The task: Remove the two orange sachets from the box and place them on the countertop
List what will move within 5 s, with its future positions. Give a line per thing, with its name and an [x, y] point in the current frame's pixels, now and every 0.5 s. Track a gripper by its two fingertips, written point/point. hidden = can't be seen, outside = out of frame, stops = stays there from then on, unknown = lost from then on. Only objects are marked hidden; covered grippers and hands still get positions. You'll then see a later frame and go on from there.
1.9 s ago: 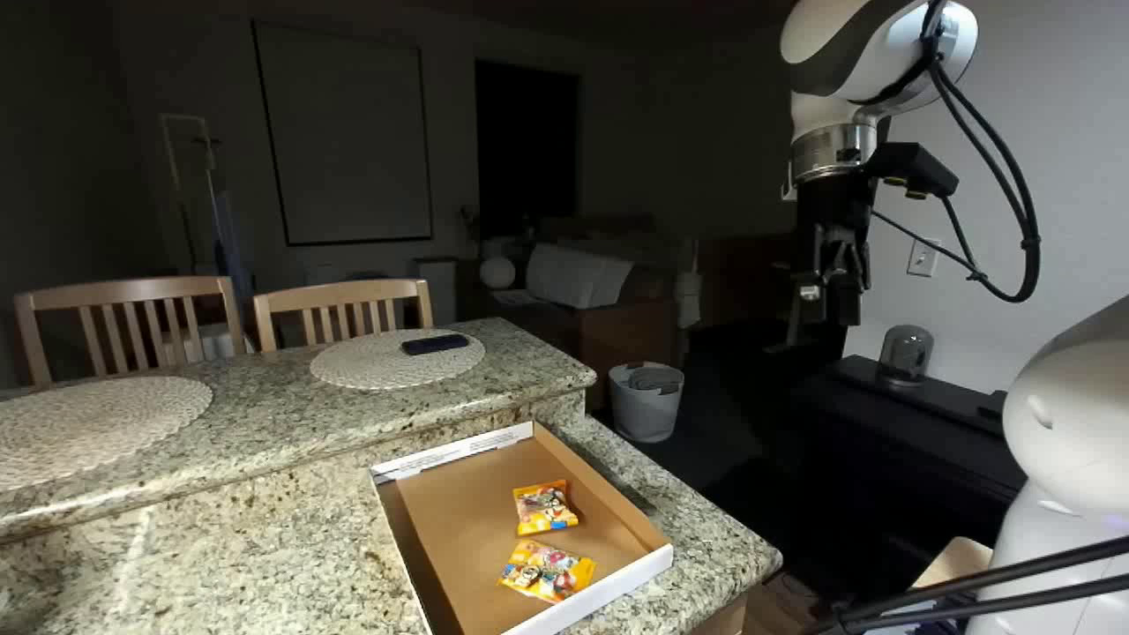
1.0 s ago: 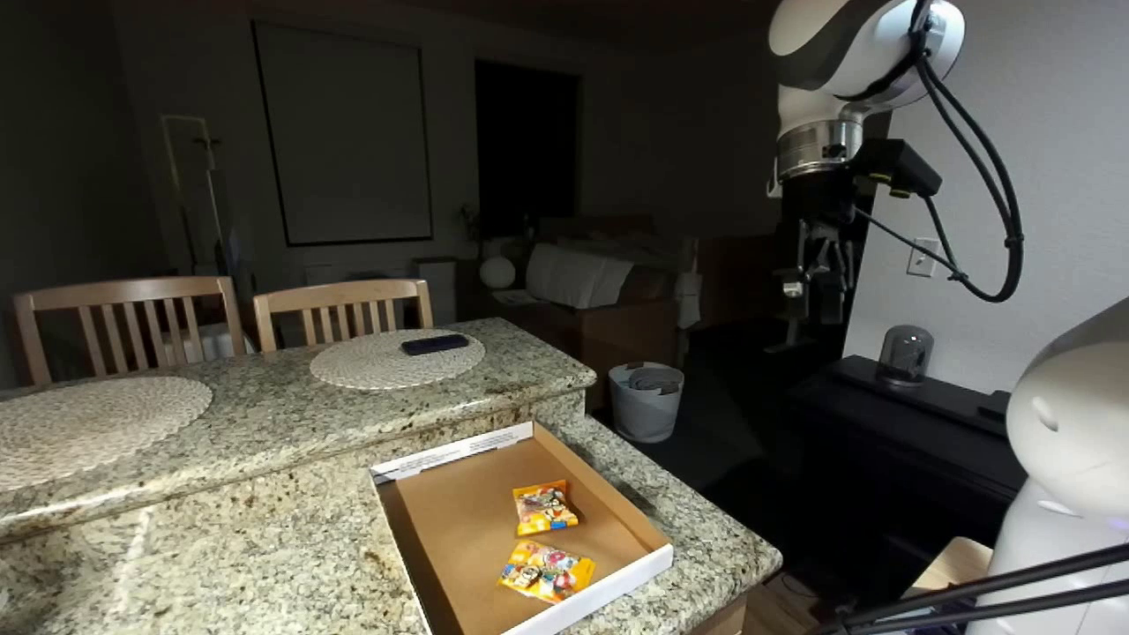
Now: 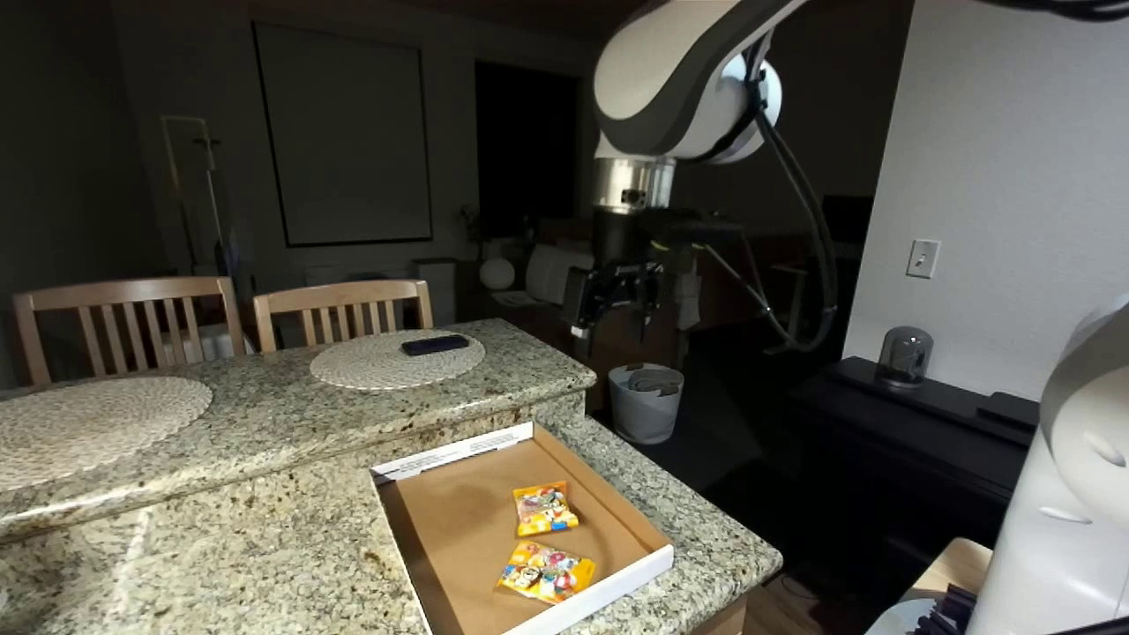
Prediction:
gripper: [633, 343]/[586, 356] [624, 368]/[573, 383] [565, 431]/[512, 447] [551, 481]/[498, 498] [549, 497]/[496, 512] [549, 500]/[496, 515] [548, 496]/[493, 512] [551, 513]/[497, 527] [554, 518]/[501, 530] [550, 518]/[508, 528] [531, 525]/[513, 529]

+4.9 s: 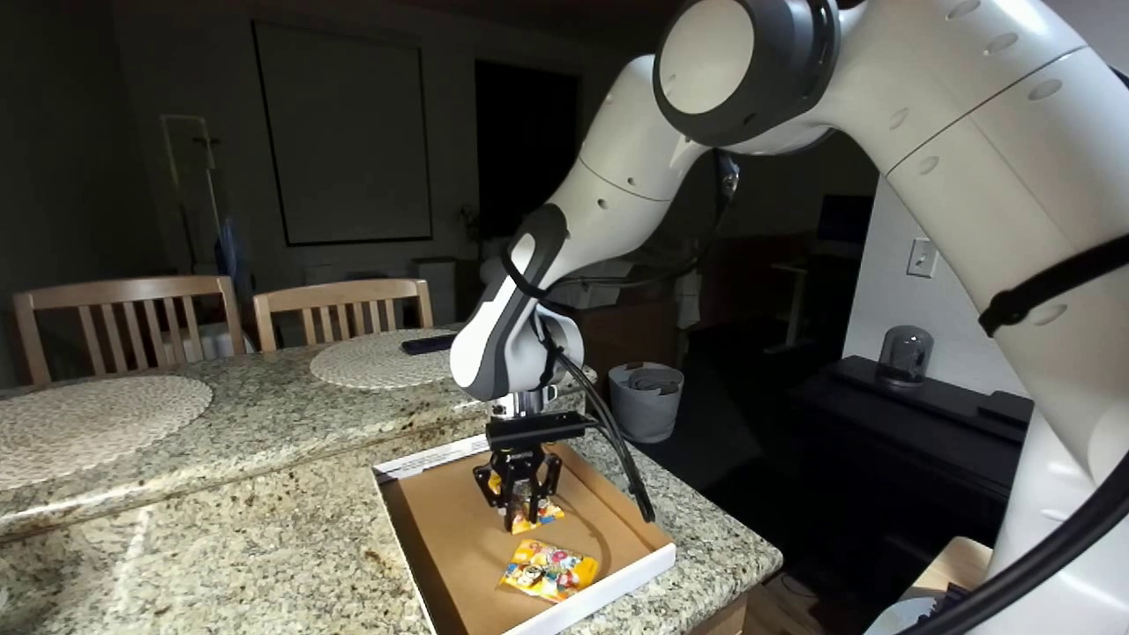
orange sachet: [531, 506] [516, 510] [510, 489] [505, 465] [501, 427] [491, 423] [441, 449] [382, 482] [336, 507] [316, 515] [319, 560]
gripper: [534, 522]/[511, 527] [526, 531]/[520, 532] [523, 524]/[518, 525] [510, 486]/[506, 487] [506, 444]/[501, 445] [510, 438]/[505, 440] [470, 460]/[465, 463] [413, 494]/[409, 498] [372, 517]/[368, 521] [357, 524]/[352, 529] [358, 524]/[354, 529]

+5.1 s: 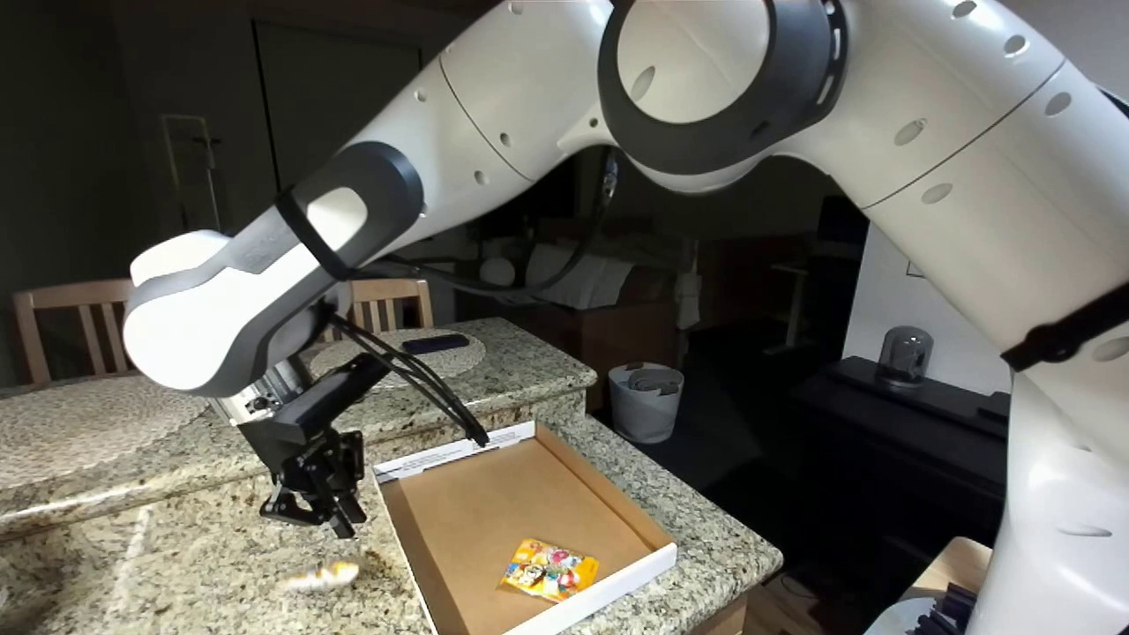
gripper: [361, 520]/[351, 532] [369, 502]/[336, 543] [373, 487]/[325, 542] [403, 460]/[356, 509] [461, 430]/[414, 461] [487, 458]/[434, 471] [526, 496]/[473, 508] [560, 526]/[512, 555] [559, 537]/[522, 580] [550, 541]/[524, 590] [532, 540]/[511, 589]

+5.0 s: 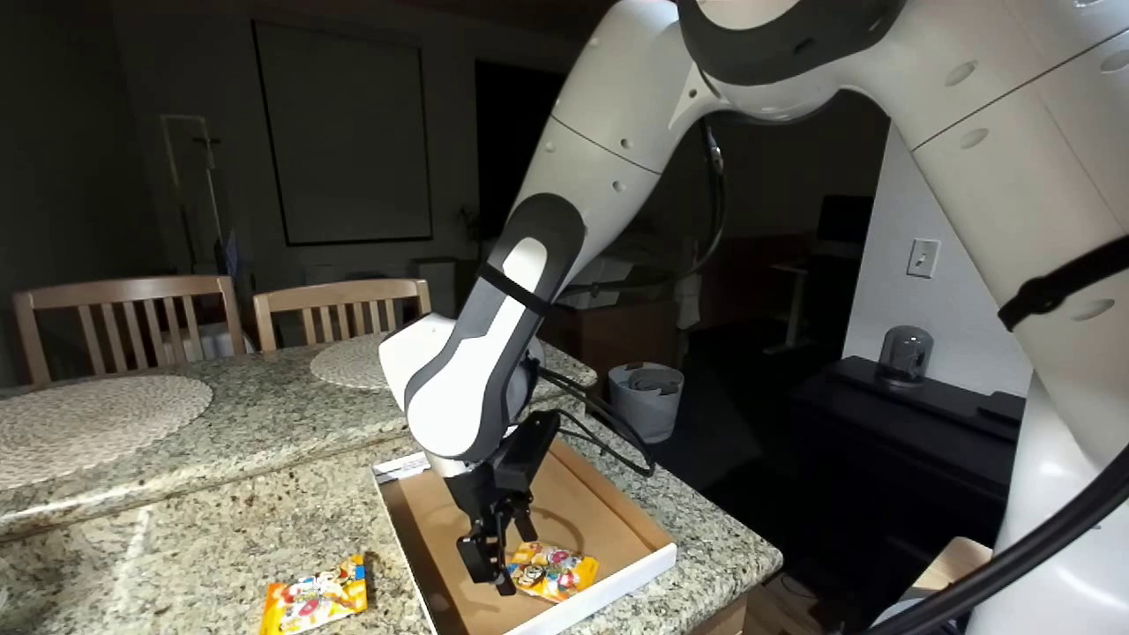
gripper: [532, 540]/[511, 589] [524, 553]/[508, 593] [516, 568]/[509, 588] [514, 575]/[513, 577] [505, 549]/[503, 553] [502, 498]/[499, 502] [534, 520]/[518, 547] [548, 533]/[522, 580] [540, 542]/[515, 586] [536, 549]/[524, 570] [529, 556]/[528, 557]

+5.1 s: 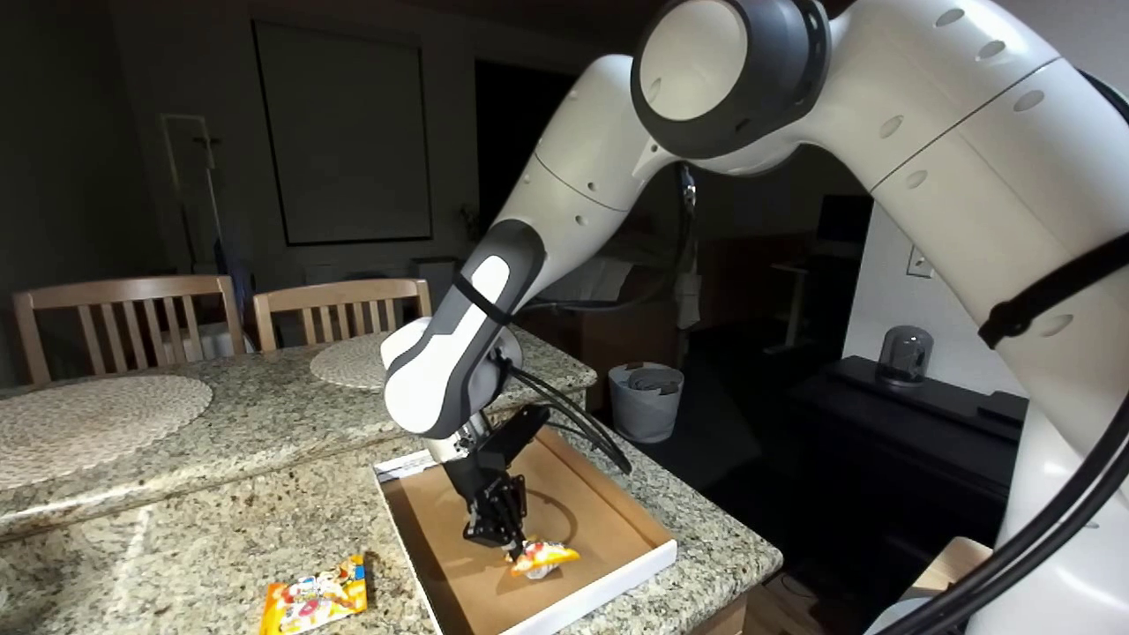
orange sachet: [540, 557] [488, 540] [426, 514] [362, 529] [298, 555] [212, 623] stops
gripper: [526, 554]/[524, 557] [471, 530]/[468, 533] [418, 485]/[415, 488] [345, 509]/[342, 511] [305, 506]/[291, 516] [340, 457]/[298, 482] [450, 409]/[405, 437] [533, 407]/[494, 443] [597, 394]/[560, 425] [623, 404]/[587, 429] [620, 404]/[584, 429]

